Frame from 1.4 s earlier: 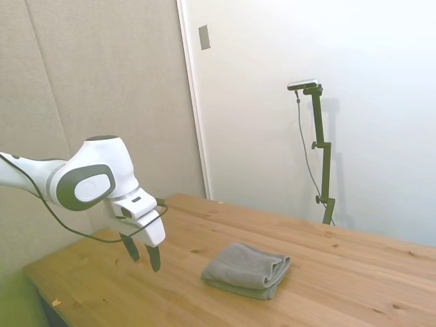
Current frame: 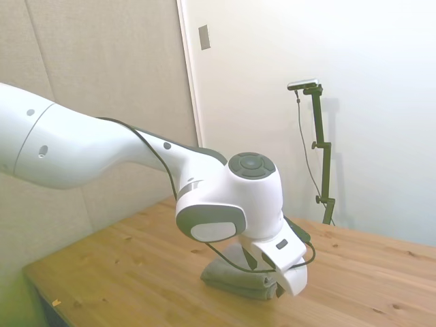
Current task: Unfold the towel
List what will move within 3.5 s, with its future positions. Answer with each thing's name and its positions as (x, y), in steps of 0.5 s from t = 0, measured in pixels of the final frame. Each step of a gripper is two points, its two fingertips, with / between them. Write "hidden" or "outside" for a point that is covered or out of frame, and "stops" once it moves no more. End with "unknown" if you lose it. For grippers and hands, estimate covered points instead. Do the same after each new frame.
gray towel: (246, 270) (246, 270) (246, 270) (246, 269) (240, 264) (234, 260) (220, 258) (207, 259)
gripper: (279, 293)/(256, 268) (269, 290)/(246, 267) (263, 286)/(248, 271) (254, 268)/(247, 262) (218, 241)/(218, 241) (200, 222)/(200, 222) (174, 220)/(174, 220) (168, 221)/(163, 220)

